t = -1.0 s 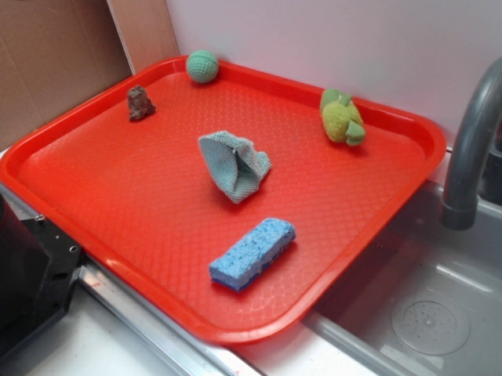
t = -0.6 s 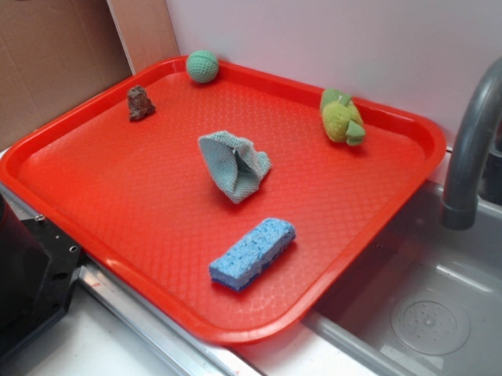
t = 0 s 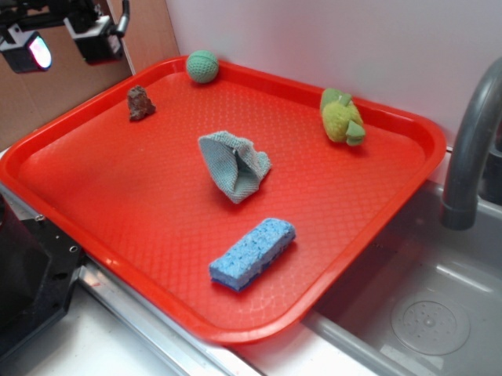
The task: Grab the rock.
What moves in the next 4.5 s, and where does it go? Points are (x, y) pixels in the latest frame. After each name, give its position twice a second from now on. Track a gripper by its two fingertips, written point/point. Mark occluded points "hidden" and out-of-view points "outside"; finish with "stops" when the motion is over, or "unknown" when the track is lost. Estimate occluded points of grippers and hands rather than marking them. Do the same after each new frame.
brown rock: (140, 103) (140, 103) (140, 103) (140, 103) (140, 103) (140, 103) (140, 103) (128, 61) (123, 34) (121, 45)
robot's right gripper: (54, 70)/(112, 63) (52, 70)/(113, 54) (52, 70)/(113, 54) (93, 78)/(146, 56) (104, 96)/(155, 79) (122, 108)/(171, 92) (132, 118)/(166, 108) (128, 67)/(166, 55) (138, 46)/(171, 34) (130, 59)/(168, 48)

